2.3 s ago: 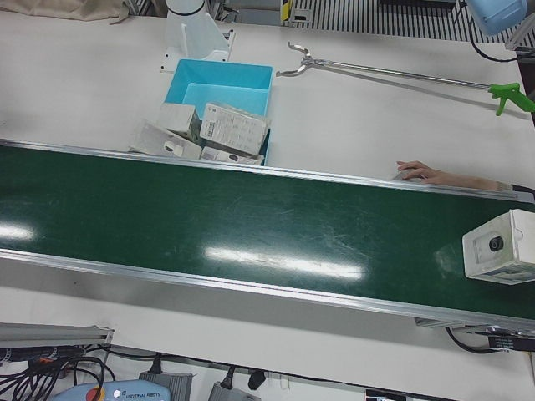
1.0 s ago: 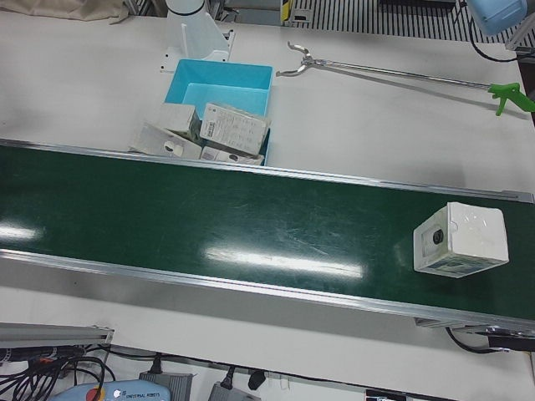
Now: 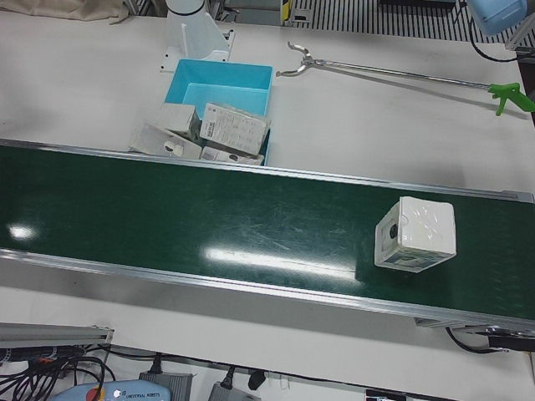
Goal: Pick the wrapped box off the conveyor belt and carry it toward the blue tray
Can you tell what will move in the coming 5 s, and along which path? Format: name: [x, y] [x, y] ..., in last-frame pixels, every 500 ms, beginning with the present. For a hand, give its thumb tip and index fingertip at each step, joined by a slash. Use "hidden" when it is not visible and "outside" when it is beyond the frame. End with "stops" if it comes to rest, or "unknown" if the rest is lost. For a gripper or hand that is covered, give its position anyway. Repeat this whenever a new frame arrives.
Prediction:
white plastic-wrapped box: [415, 234] [394, 231] [373, 229] [352, 226] [330, 224] [307, 221] [285, 219] [263, 216] [241, 214] [221, 212] [202, 209]

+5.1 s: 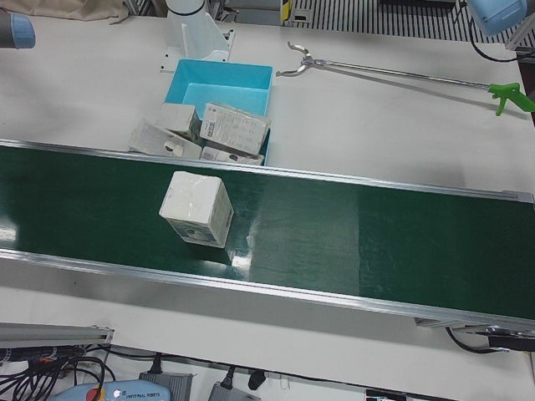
white plastic-wrapped box: [196, 209] [177, 207] [157, 204] [138, 202] [120, 200] [101, 197] [82, 195] [64, 193] [45, 191] [30, 189] [23, 188]
left robot hand: outside outside [11, 137]/[0, 232] [9, 140]/[0, 235] [6, 144]/[0, 238] [10, 146]/[0, 240] [17, 148]/[0, 243] [21, 149]/[4, 246] [23, 150]/[12, 248] [29, 153]/[22, 243] [35, 161]/[26, 234]

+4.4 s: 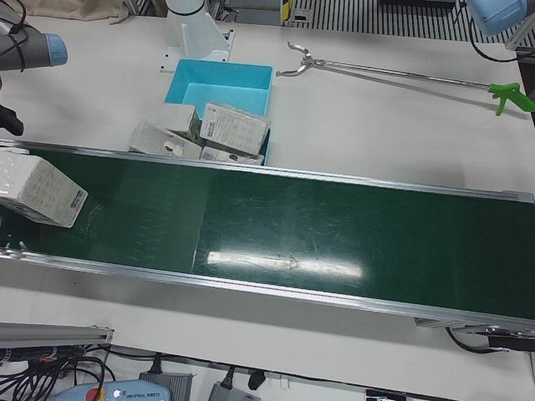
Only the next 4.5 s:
white plastic-wrapped box: [31, 189] [24, 188] [17, 187] [37, 149] [68, 109] [112, 111] [156, 112] [191, 119] [207, 133] [223, 147]
metal reacher tool with green handle: [405, 79] [405, 79] [405, 79] [405, 79] [405, 79] [405, 79] [405, 79] [408, 87] [415, 112] [422, 136]
left robot hand: [28, 152]/[22, 244] [34, 160]/[25, 235] [40, 168]/[29, 226] [59, 129]/[54, 184] [82, 85]/[85, 141] [112, 76]/[113, 137] [142, 68]/[141, 132] [161, 63]/[159, 129] outside outside

